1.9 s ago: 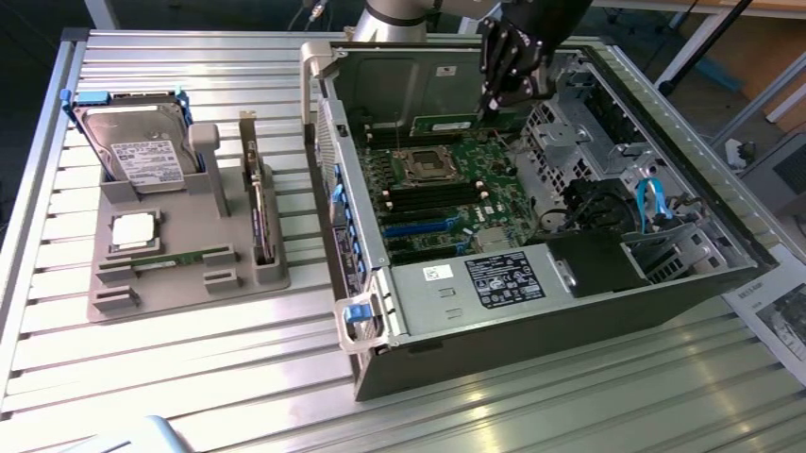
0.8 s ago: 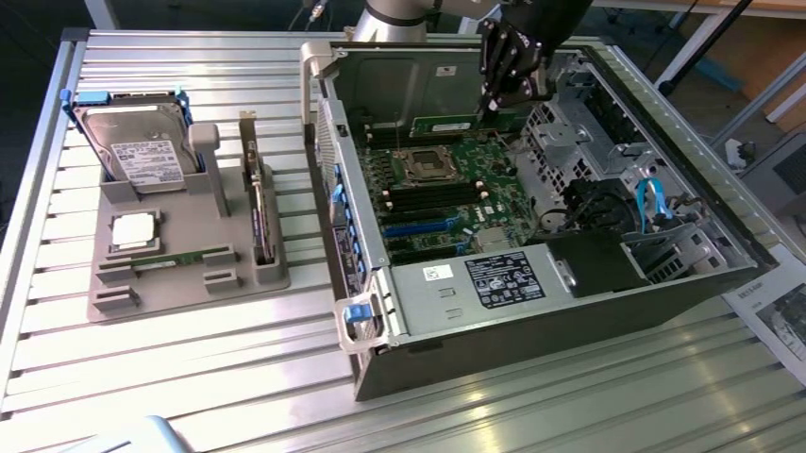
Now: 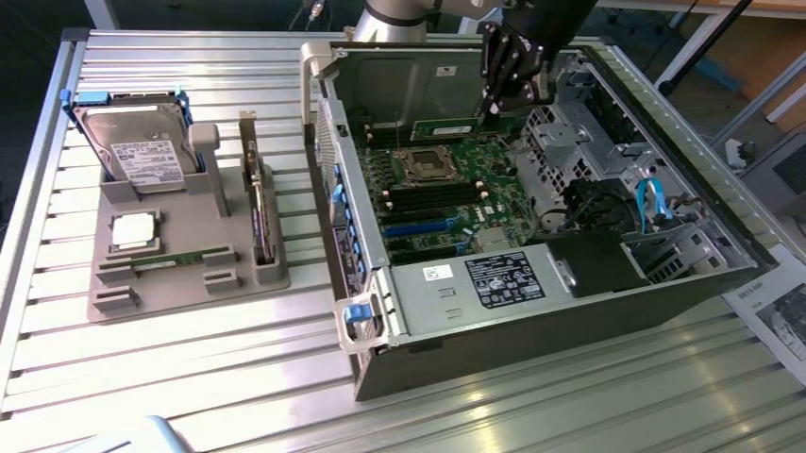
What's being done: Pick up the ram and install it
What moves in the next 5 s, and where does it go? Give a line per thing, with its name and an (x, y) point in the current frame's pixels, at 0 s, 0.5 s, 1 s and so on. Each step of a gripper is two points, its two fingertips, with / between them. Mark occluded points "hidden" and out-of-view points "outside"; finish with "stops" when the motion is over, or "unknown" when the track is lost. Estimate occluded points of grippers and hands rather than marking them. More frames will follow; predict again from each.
green RAM stick: (463, 127) (462, 130) (461, 133) (460, 135) (458, 139) (456, 143) (455, 148) (453, 152) (452, 157) (450, 164) (448, 169)
gripper: (469, 174)/(469, 175) (468, 176)/(468, 177) (468, 177)/(468, 178) (467, 181)/(467, 182) (466, 186)/(466, 187) (465, 190)/(465, 191) (464, 194)/(464, 195) (463, 200)/(463, 201) (462, 205)/(462, 206) (460, 212)/(461, 213) (459, 219)/(459, 220)

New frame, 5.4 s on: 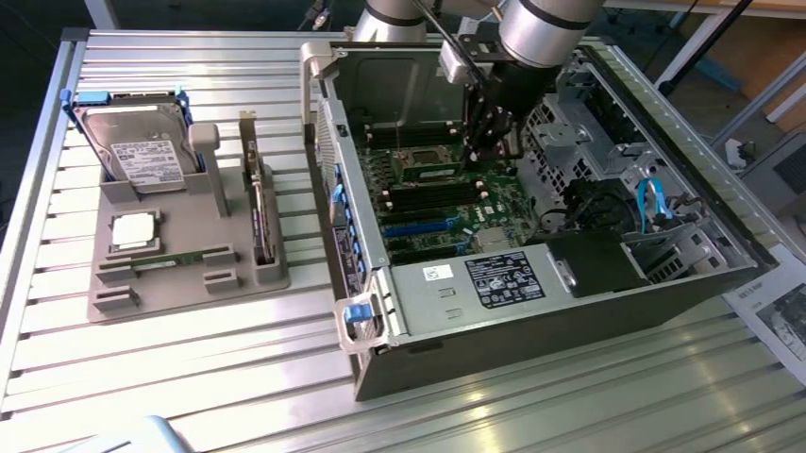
green RAM stick: (446, 172) (445, 175) (443, 178) (442, 181) (442, 183) (442, 185) (442, 186) stops
gripper: (458, 223)/(458, 224) (457, 227)/(457, 228) (456, 231)/(456, 232) (455, 235)/(456, 236) (455, 237)/(455, 238) (455, 239)/(455, 240) (455, 240)/(455, 241) stops

